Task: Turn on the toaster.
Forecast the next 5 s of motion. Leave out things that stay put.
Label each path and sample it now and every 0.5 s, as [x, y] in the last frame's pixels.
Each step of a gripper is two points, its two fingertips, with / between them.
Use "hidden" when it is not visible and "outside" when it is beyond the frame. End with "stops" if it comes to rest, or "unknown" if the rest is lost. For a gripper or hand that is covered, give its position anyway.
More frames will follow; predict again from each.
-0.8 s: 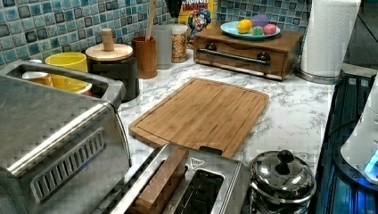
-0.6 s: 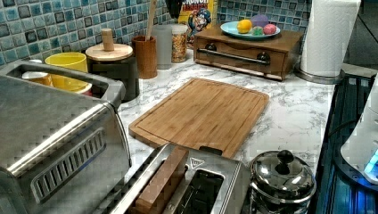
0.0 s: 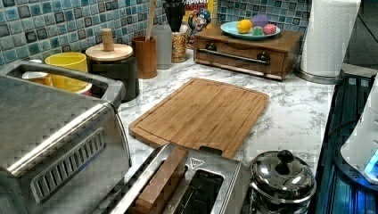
brown wooden block: [163, 182] [163, 182] [163, 182] [163, 182] [163, 182] [163, 182] [163, 184] [162, 187] [161, 190] [161, 193] [159, 196]
black robot gripper: [174, 32]/[177, 31] [177, 50]/[179, 48] [182, 61]/[185, 59] [195, 95]/[198, 93] [207, 121]/[210, 119] [220, 134]/[223, 132] [221, 144]/[223, 141] [218, 152]/[221, 149] [216, 161]/[218, 158] [213, 166]/[216, 163] [210, 168]/[213, 165]

